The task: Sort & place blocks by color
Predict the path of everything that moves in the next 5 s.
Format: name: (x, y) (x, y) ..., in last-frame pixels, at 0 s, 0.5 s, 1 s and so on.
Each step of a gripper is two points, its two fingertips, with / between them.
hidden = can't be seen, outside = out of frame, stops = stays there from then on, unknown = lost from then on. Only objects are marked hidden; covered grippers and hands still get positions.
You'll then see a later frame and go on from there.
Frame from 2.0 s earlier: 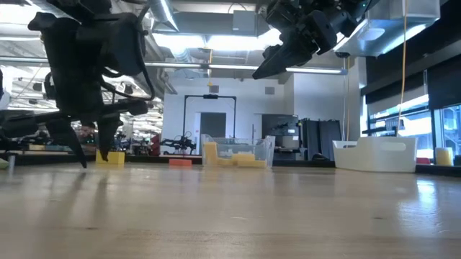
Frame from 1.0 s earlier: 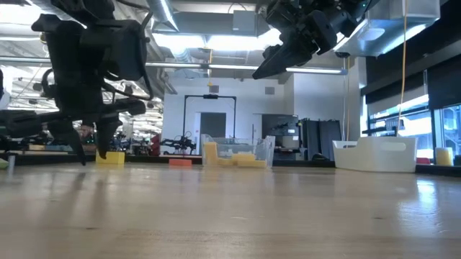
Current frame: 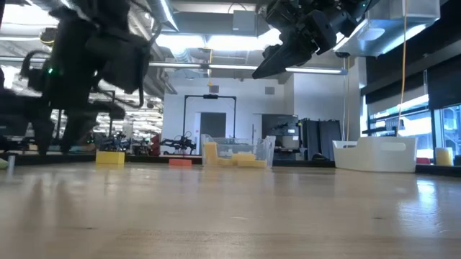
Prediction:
green block: (1, 163) (1, 163) (1, 163) (1, 163) (1, 163) hidden hidden hidden (12, 163) (82, 146) (105, 143)
robot's left gripper: (38, 154)/(56, 153) outside outside outside outside outside outside outside outside/(4, 165) (84, 147)/(92, 145) (92, 143)/(100, 142)

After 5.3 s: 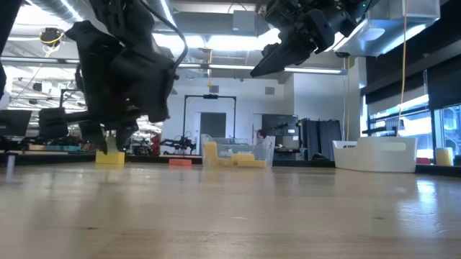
green block: (111, 144) hidden hidden hidden hidden (200, 112) (200, 104) (215, 82) (237, 48) (251, 31) (261, 20)
robot's left gripper: (104, 148)/(112, 147) (124, 156)/(131, 156) (139, 152)/(144, 155) (158, 155)/(161, 159) (161, 157)/(165, 160) (188, 125)/(191, 128) (199, 109)/(201, 112) (206, 92)/(208, 94) (236, 55)/(237, 55) (254, 38)/(256, 38) (264, 30)/(265, 27)
robot's right gripper: (261, 69)/(252, 75) (261, 69)/(252, 75) (261, 69)/(252, 75) (261, 69)/(252, 75) (261, 69)/(252, 75) (261, 69)/(252, 74) (266, 75)/(258, 80) (285, 55)/(279, 58) (281, 45)/(276, 49) (280, 27)/(270, 30) (279, 20)/(269, 18)

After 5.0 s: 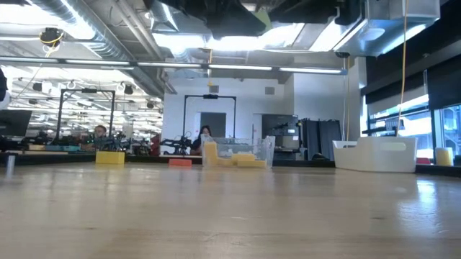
green block: (261, 20) (265, 11) (267, 7) (265, 6) (262, 14) (263, 13) (268, 26) (314, 70) (359, 109) hidden hidden
robot's left gripper: (264, 30)/(265, 27) (267, 22)/(268, 19) (269, 16)/(270, 13) (270, 17)/(271, 14) (265, 28)/(267, 26) (265, 27)/(267, 24) (264, 19)/(267, 18) (243, 21)/(248, 24) (236, 30)/(241, 34) (235, 32)/(240, 36) (228, 33)/(233, 37)
robot's right gripper: (279, 20)/(269, 18) (275, 15)/(266, 13) (275, 14)/(266, 13) (273, 13)/(266, 11) (266, 25)/(262, 24) (265, 26)/(262, 26) (270, 30)/(268, 30) (307, 68)/(310, 67) (357, 106)/(361, 105) (367, 140)/(371, 139) (364, 147)/(369, 145)

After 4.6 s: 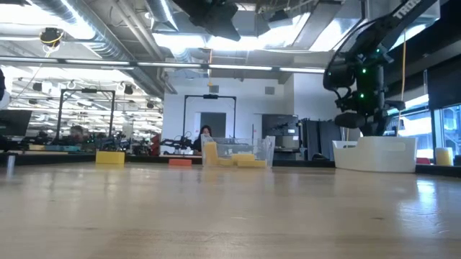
robot's left gripper: (235, 32)/(240, 36) (226, 33)/(231, 37) (216, 46)/(221, 48) (180, 96)/(184, 96) (134, 115)/(139, 115) (124, 116)/(130, 116) (126, 116)/(132, 116) (116, 136)/(126, 137) (115, 143)/(121, 146) (111, 152)/(115, 156) (117, 153)/(119, 157)
robot's right gripper: (368, 145)/(373, 143) (363, 147)/(368, 144) (360, 147)/(364, 146) (318, 118)/(320, 118) (299, 103)/(299, 105) stops

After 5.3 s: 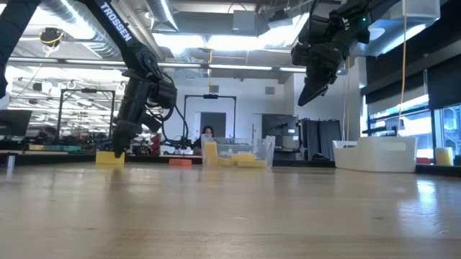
yellow block: (110, 158) (108, 158) (104, 158) (101, 158) (101, 158) (100, 158) (100, 157) (102, 157) (104, 158) stops
robot's left gripper: (118, 154)/(119, 157) (116, 154)/(116, 154) (109, 148)/(109, 148) (119, 141)/(119, 141) (108, 147)/(108, 147) (103, 147)/(103, 147) (103, 150)/(103, 150) (109, 151)/(109, 151) (113, 151)/(113, 151) (122, 143)/(122, 143) (117, 141)/(117, 142)

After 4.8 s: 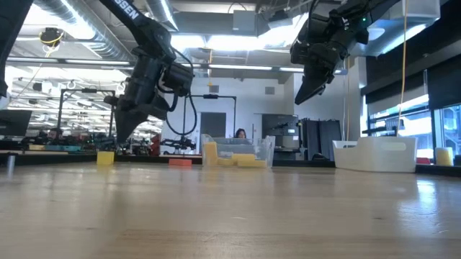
yellow block: (105, 158) (105, 158) (106, 158) (106, 158) (105, 158) (106, 158) (120, 158) (176, 130) (221, 109) (225, 118) (228, 127)
robot's left gripper: (117, 141)/(117, 141) (111, 140)/(117, 143) (100, 155)/(102, 159) (105, 148)/(106, 152) (100, 157)/(101, 162) (104, 161)/(105, 166) (116, 160)/(116, 161) (175, 116)/(176, 116) (225, 114)/(226, 114) (228, 130)/(231, 130) (231, 130)/(233, 131)

